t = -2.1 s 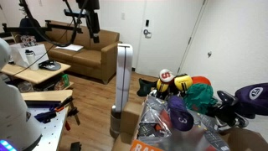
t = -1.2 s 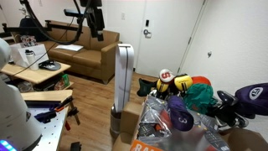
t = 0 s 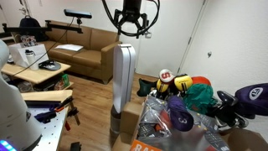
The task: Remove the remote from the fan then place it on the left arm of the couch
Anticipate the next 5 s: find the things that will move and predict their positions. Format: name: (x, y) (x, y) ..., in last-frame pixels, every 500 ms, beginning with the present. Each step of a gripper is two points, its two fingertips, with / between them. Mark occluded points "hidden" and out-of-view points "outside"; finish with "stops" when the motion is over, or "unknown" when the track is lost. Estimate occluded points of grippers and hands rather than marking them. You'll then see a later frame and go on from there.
gripper: (137, 38)/(120, 35) (138, 38)/(121, 35) (150, 42)/(136, 40) (152, 45)/(139, 43) (151, 47)/(139, 44) (149, 49)/(138, 46) (149, 48)/(139, 45) (143, 48)/(136, 43) (139, 39)/(135, 34) (133, 41)/(133, 37) (129, 40)/(130, 36)

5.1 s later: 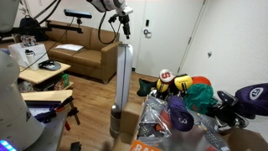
gripper: (128, 39)/(130, 35) (124, 36)/(127, 32) (124, 36)/(127, 32) (121, 34)/(125, 29) (117, 36)/(123, 32) (117, 38)/(124, 35) (125, 42)/(130, 38) (125, 42)/(130, 36) (118, 39)/(124, 33) (117, 40)/(124, 35) (118, 41)/(125, 36)

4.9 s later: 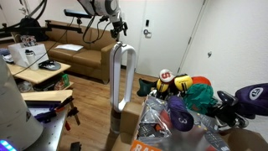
gripper: (118, 41)/(125, 36) (118, 43)/(126, 38) (120, 42)/(124, 38) (120, 36)/(122, 35) (118, 36)/(123, 33) (114, 39)/(123, 35) (114, 42)/(124, 39) (114, 46)/(123, 43) (118, 48)/(124, 44) (122, 49)/(126, 45) (125, 47)/(127, 45)

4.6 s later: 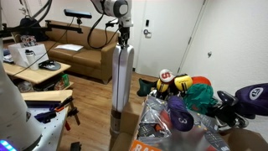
small silver remote: (123, 45) (122, 41) (121, 38) (120, 35) (118, 33) (115, 31) (109, 28) (106, 27) (107, 30) (107, 33) (121, 33)
gripper: (122, 49)/(126, 45) (125, 47)/(126, 45) (124, 44)/(126, 42) (121, 36)/(123, 34) (117, 34)/(119, 31) (117, 35)/(118, 33) (106, 31)/(109, 30) (107, 28)/(110, 27) (108, 32)/(111, 31) (107, 36)/(111, 35) (122, 35)/(125, 34)

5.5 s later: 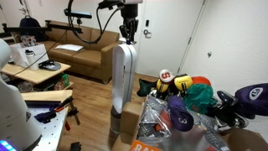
small silver remote: (128, 41) (130, 47) (133, 54) (139, 63) (152, 75) (157, 82) (157, 88) (154, 89) (148, 89) (144, 89) (144, 90)
gripper: (129, 44)/(132, 42) (128, 48)/(132, 46) (133, 57)/(137, 55) (141, 67)/(144, 65) (155, 81)/(156, 77) (158, 84)/(158, 81) (161, 94)/(160, 90) (157, 93)/(157, 89) (149, 94)/(151, 90) (145, 93)/(147, 90) (146, 94)/(147, 90)

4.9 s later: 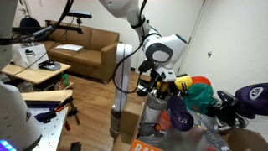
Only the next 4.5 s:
small silver remote: (144, 89) (143, 91) (146, 91) (145, 90) (136, 91) (130, 95) (133, 104) (136, 106) (136, 105) (131, 103)
purple golf headcover: (180, 114) (180, 113) (178, 105) (176, 104) (173, 106) stops
gripper: (145, 94)/(147, 90) (145, 96)/(146, 93) (147, 94)/(148, 91) (147, 94)/(150, 92) (137, 93)/(139, 91) (130, 98)/(132, 96) (134, 108)/(136, 105) (138, 109)/(139, 107) (137, 108)/(139, 105) (132, 105)/(135, 103)

